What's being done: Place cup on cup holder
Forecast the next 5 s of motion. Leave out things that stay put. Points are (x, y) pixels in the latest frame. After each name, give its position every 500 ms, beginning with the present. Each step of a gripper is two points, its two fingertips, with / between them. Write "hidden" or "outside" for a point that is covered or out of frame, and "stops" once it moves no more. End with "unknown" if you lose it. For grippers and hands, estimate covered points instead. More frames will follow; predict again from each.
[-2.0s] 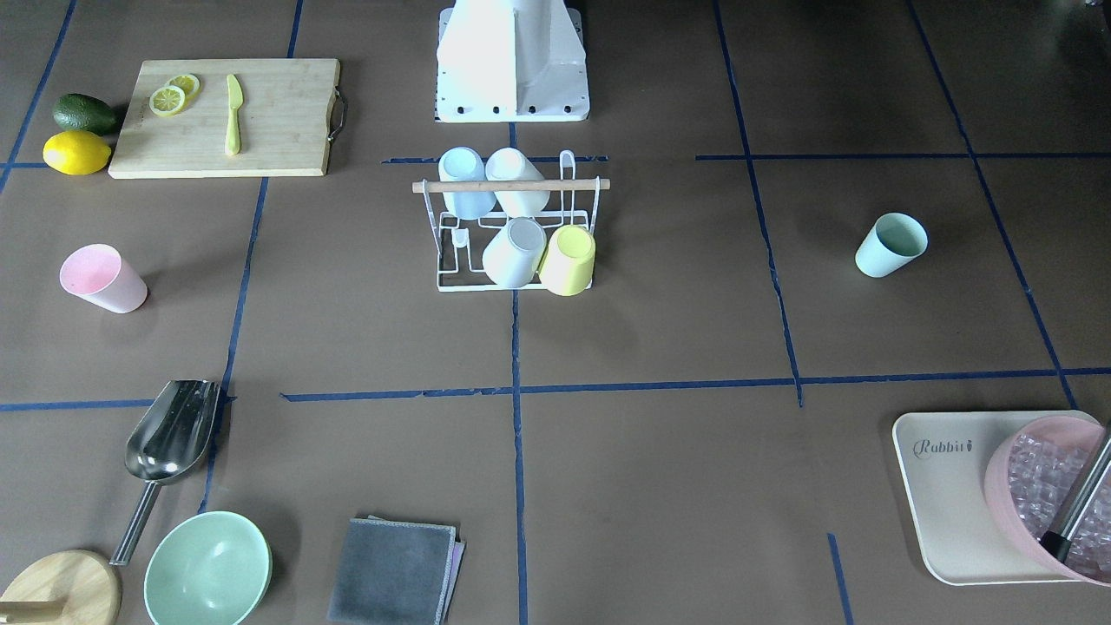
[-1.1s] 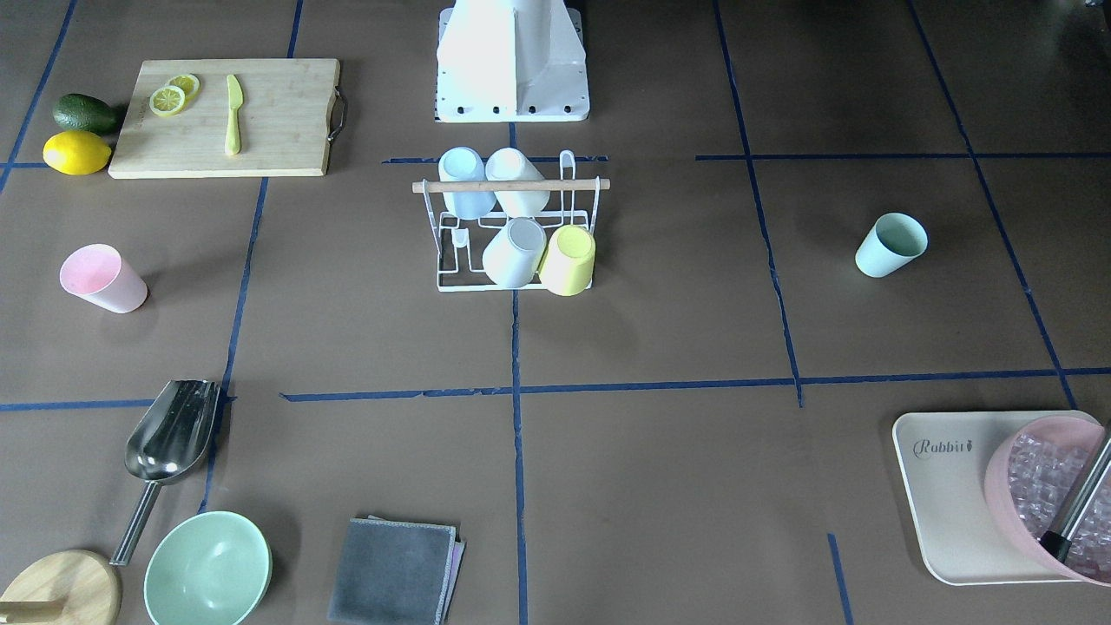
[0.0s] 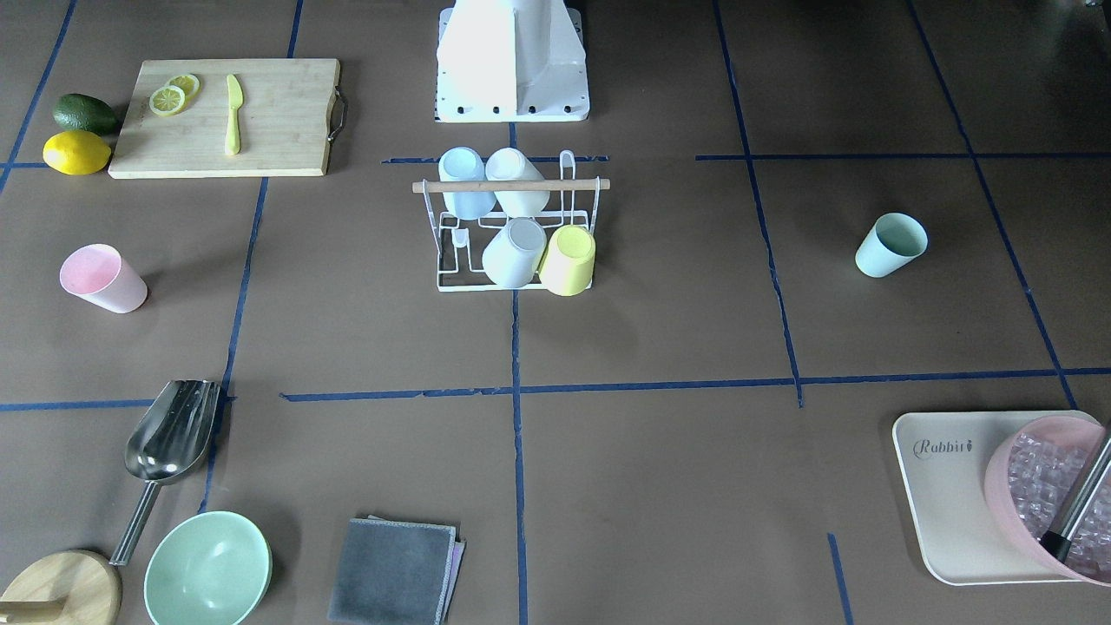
robot's left gripper: outside outside/(1093, 249) (1085, 287)/(1008, 274) (988, 279)/(917, 262) (947, 259)/(881, 246) (918, 279)/(854, 267) (923, 290)/(863, 277) (924, 295)/(865, 285) (922, 298)/(864, 290) (924, 277)/(866, 275) (910, 262)/(853, 263)
robot's right gripper: outside (17, 322)/outside (70, 318)/outside (102, 310)/(34, 314) (122, 304)/(58, 308) (133, 300)/(70, 304) (146, 293)/(84, 299) (147, 286)/(87, 293) (138, 282)/(93, 286) (111, 294)/(64, 299) (102, 300)/(52, 314)

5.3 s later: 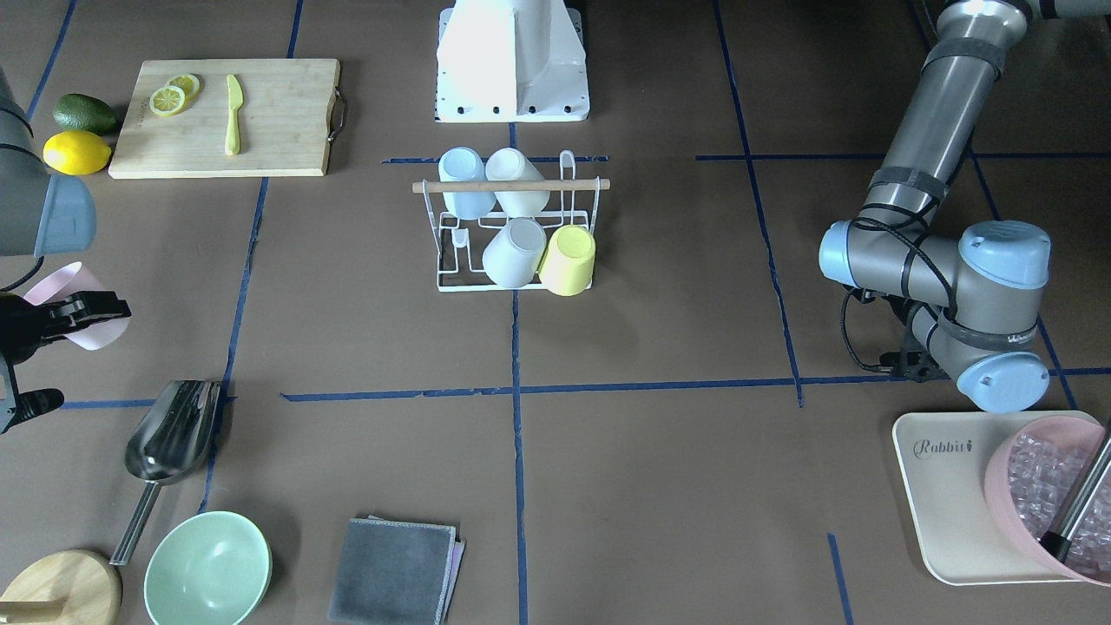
pink cup: (80, 306) (106, 319) (132, 333) (168, 328) (195, 315) (216, 302) (239, 289) (277, 273) (376, 240) (423, 225) (455, 214)
mint green cup: hidden hidden hidden hidden hidden (907, 265) (903, 281) (897, 295) (883, 297) (820, 285) (743, 271)
robot's left gripper: (906, 260)/(849, 261) (904, 254)/(848, 255) (906, 245)/(850, 248) (899, 237)/(854, 240) (904, 240)/(861, 243) (936, 249)/(889, 243) (923, 283)/(876, 261) (906, 320)/(861, 284) (878, 325)/(837, 284) (825, 320)/(782, 274) (738, 308)/(691, 267)
robot's right gripper: (124, 309)/(79, 328) (148, 302)/(108, 336) (170, 314)/(135, 360) (204, 306)/(179, 360) (229, 294)/(209, 352) (251, 278)/(227, 339) (271, 267)/(241, 329) (354, 252)/(323, 312) (447, 213)/(421, 269) (471, 200)/(451, 248) (496, 196)/(478, 240)

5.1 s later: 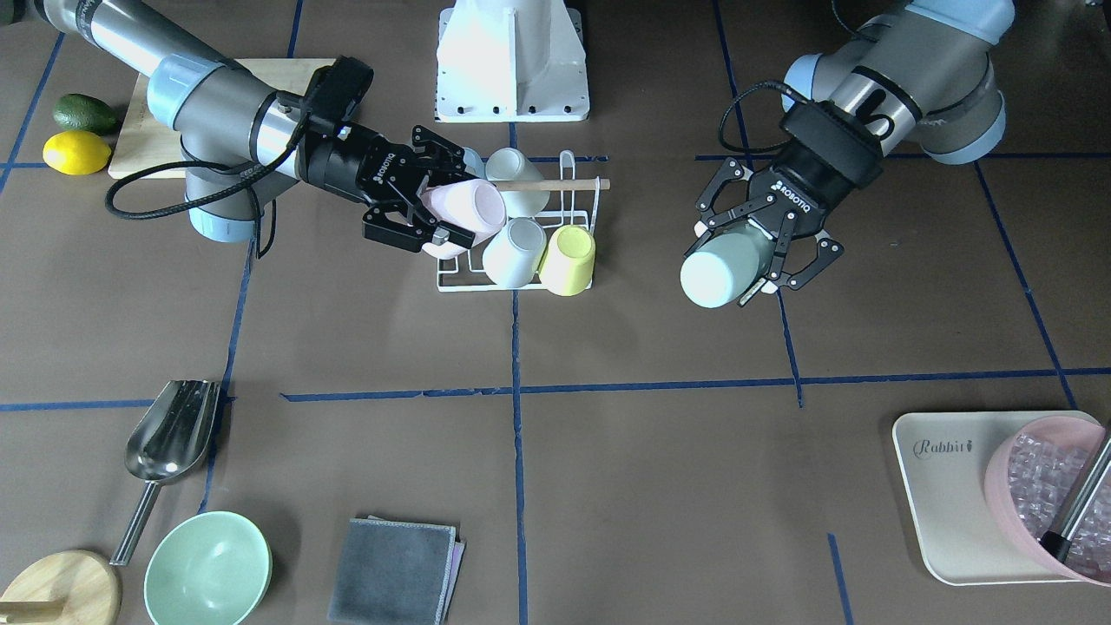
pink cup: (462, 212) (470, 213) (475, 214) (471, 214) (465, 227) (459, 241) stops
mint green cup: (726, 267) (677, 195) (636, 141) (615, 131) (601, 126) (587, 122) (574, 131) (570, 137) (568, 141) (568, 156) (569, 172)
robot's left gripper: (737, 303)/(688, 262) (707, 238)/(659, 193) (633, 170)/(596, 125) (615, 160)/(582, 121) (598, 162)/(567, 125) (584, 149)/(554, 112) (569, 162)/(540, 125) (563, 161)/(535, 123) (564, 169)/(537, 132) (566, 171)/(538, 134) (577, 172)/(539, 123)
robot's right gripper: (499, 196)/(481, 239) (507, 191)/(492, 232) (508, 195)/(495, 235) (503, 195)/(491, 233) (499, 196)/(486, 234) (495, 189)/(477, 242) (495, 192)/(476, 246) (499, 210)/(478, 265) (500, 245)/(477, 301) (486, 284)/(459, 342) (469, 311)/(438, 371)

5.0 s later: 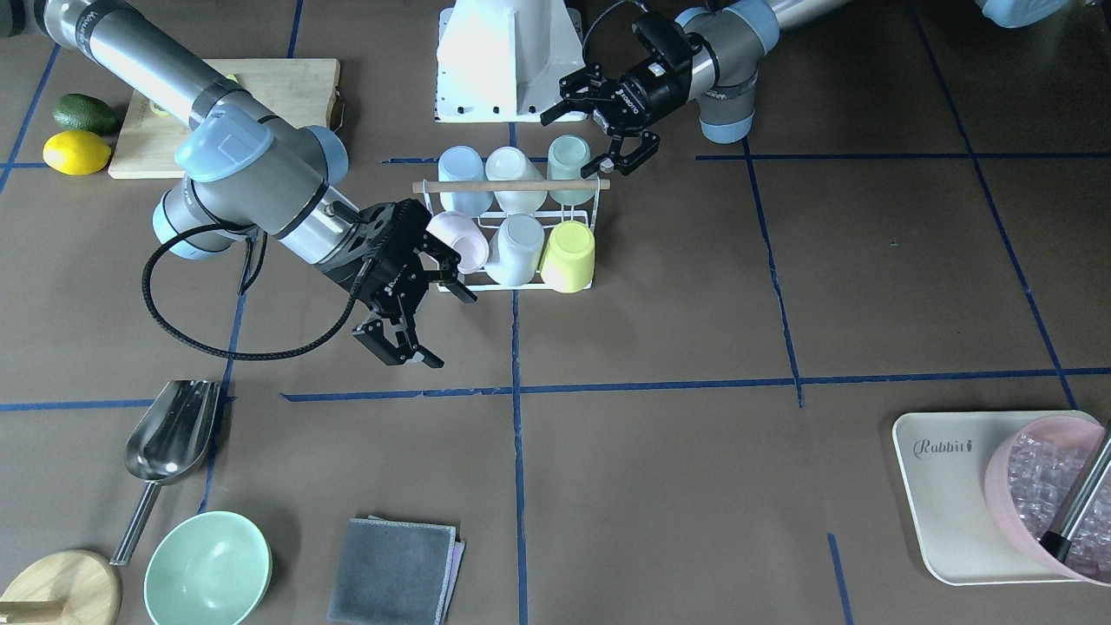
robot's left gripper: (577, 173)/(539, 124) (584, 144)/(541, 91) (625, 143)/(570, 93) (714, 223)/(652, 175) (834, 279)/(764, 235) (920, 264)/(853, 232) (1046, 228)/(981, 215) outside/(1056, 205) outside outside outside
robot's right gripper: (470, 311)/(439, 370) (426, 334)/(386, 397) (338, 357)/(281, 414) (230, 345)/(166, 389) (28, 352)/outside outside outside outside stops

